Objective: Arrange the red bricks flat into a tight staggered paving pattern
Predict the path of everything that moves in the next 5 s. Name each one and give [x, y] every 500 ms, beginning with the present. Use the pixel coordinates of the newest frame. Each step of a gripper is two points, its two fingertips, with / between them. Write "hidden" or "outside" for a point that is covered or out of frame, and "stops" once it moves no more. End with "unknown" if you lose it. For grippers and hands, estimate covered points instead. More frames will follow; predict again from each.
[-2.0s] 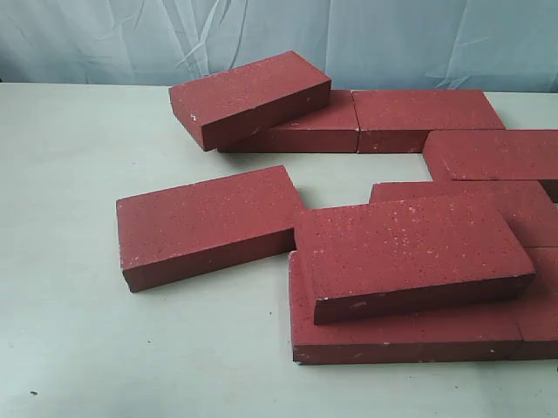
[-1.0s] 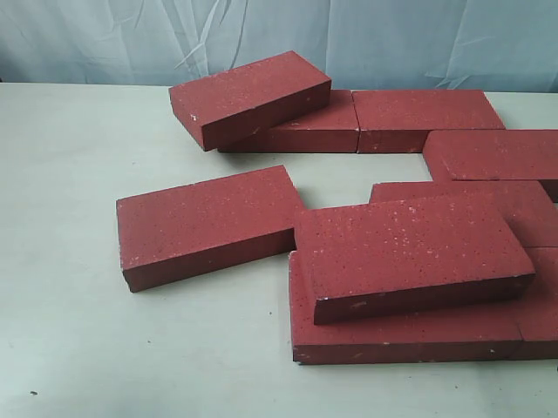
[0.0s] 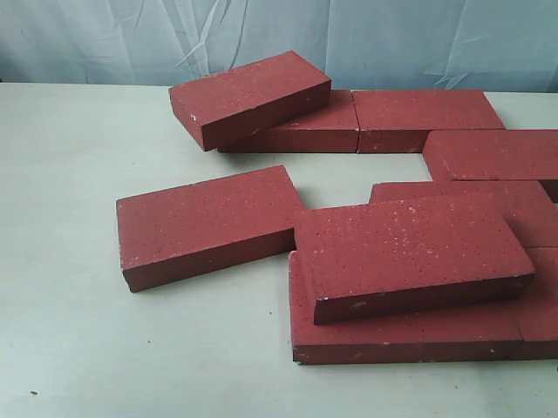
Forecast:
robot's left gripper: outside outside outside outside outside outside outside [99, 229]/[100, 229] [189, 241]/[189, 241] [209, 275]/[210, 275] [213, 265]/[213, 265]

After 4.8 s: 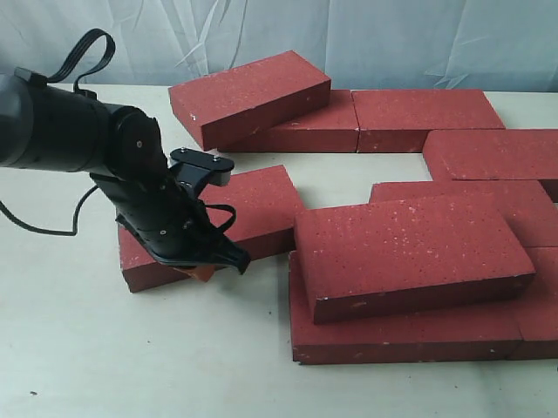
red brick: [212, 227] [214, 216] [217, 204] [218, 197] [218, 197] [218, 197] [219, 189] [215, 179] [209, 172] [216, 167] [219, 165]
robot's left gripper: [210, 277]/[210, 277] [218, 247]/[218, 247] [224, 229]/[225, 229] [220, 216]/[220, 216] [205, 227]/[205, 227] [208, 253]/[208, 253] [220, 225]/[220, 226] [213, 218]/[213, 218] [190, 199]/[190, 200] [194, 192]/[194, 192] [177, 198]/[178, 198]

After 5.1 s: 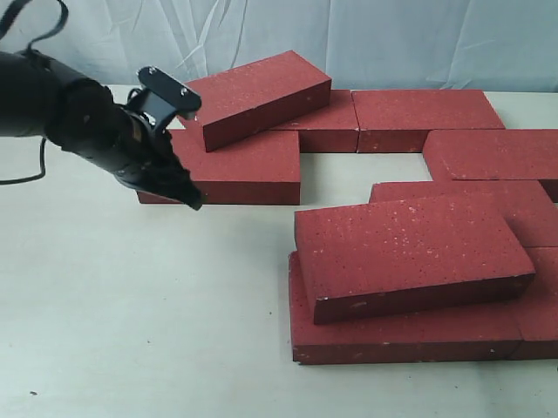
red brick: [219, 165] [219, 165] [219, 165] [219, 165] [219, 165] [219, 165] [220, 165] [249, 166] [281, 167] [309, 167] [332, 167]
red brick: [250, 99] [250, 99] [250, 99] [250, 99] [250, 99] [250, 99] [250, 99] [251, 99] [251, 99] [255, 98] [263, 97]
robot's left gripper: [177, 185]/[177, 185] [93, 136]/[94, 136] [39, 153]/[40, 153] [56, 190]/[57, 190] [74, 207]/[75, 207] [112, 200]/[112, 200] [133, 164]/[134, 164] [180, 169]/[180, 169] [207, 164]/[207, 164] [231, 164]/[231, 164] [254, 166]/[255, 166]

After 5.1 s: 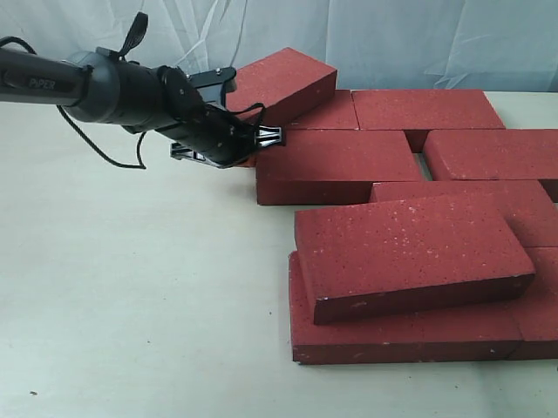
red brick: [337, 166] [353, 165] [363, 167] stops
robot's left gripper: [260, 163]/[260, 163] [279, 158]/[279, 158] [288, 163]/[288, 163] [287, 168]/[287, 168] [258, 189]/[258, 189] [242, 166]/[242, 166] [178, 200]/[178, 200] [97, 222]/[97, 222] [114, 211]/[114, 211] [124, 207]/[124, 207] [126, 207]/[126, 207]

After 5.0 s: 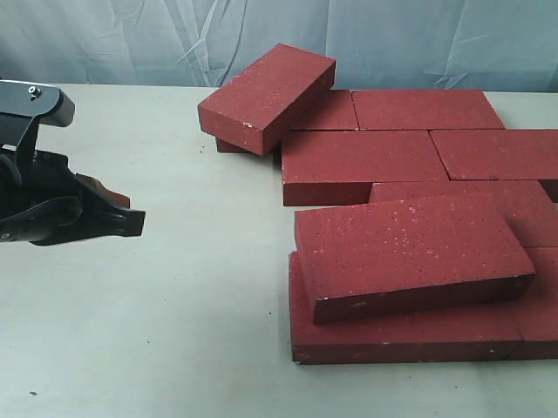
speckled red brick: [411, 257] [411, 257] [411, 257] [411, 257] [411, 257] [411, 257] [400, 257] [349, 255] [328, 253] [310, 246] [251, 213]
robot's left gripper: [126, 207]/[126, 207] [126, 205]/[126, 205] [126, 203]/[127, 203] [126, 203]/[127, 203] [142, 237]/[142, 237] [171, 255]/[171, 255] [203, 255]/[204, 255] [205, 251]/[205, 251] [187, 236]/[188, 236] [200, 253]/[201, 253] [153, 214]/[153, 214]
robot's right gripper: outside outside outside outside outside [528, 189]/[528, 189] [544, 234]/[544, 234] [463, 254]/[463, 254] [439, 247]/[439, 247] [415, 242]/[415, 242] [348, 213]/[348, 213]

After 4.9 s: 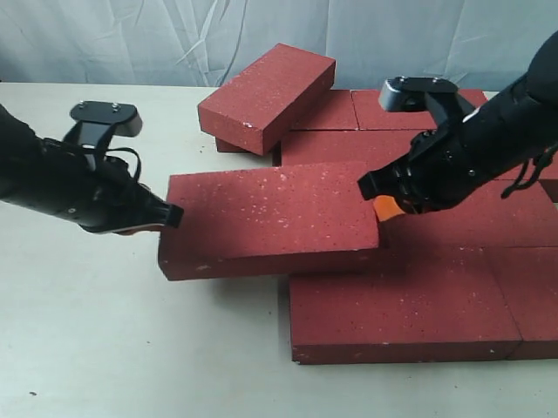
speckled red brick: [271, 221] [199, 204] [170, 221] [163, 239] [165, 242] [166, 242] [166, 242] [186, 238] [198, 234] stops
robot's left gripper: [170, 227]/[170, 227] [92, 188]/[93, 188] [81, 212]/[82, 212] [68, 226]/[68, 226] [70, 225]/[70, 225] [55, 217]/[55, 217] [44, 236]/[44, 236] [77, 243]/[77, 243] [130, 205]/[130, 205] [96, 241]/[96, 241] [95, 241]/[96, 241]
robot's right gripper: [369, 220]/[369, 220] [277, 203]/[277, 203] [261, 235]/[261, 235] [265, 243]/[265, 243] [288, 211]/[288, 211] [427, 181]/[427, 181] [502, 174]/[502, 174] [487, 174]/[487, 174] [484, 173]/[484, 173] [480, 172]/[480, 172] [461, 184]/[461, 184]

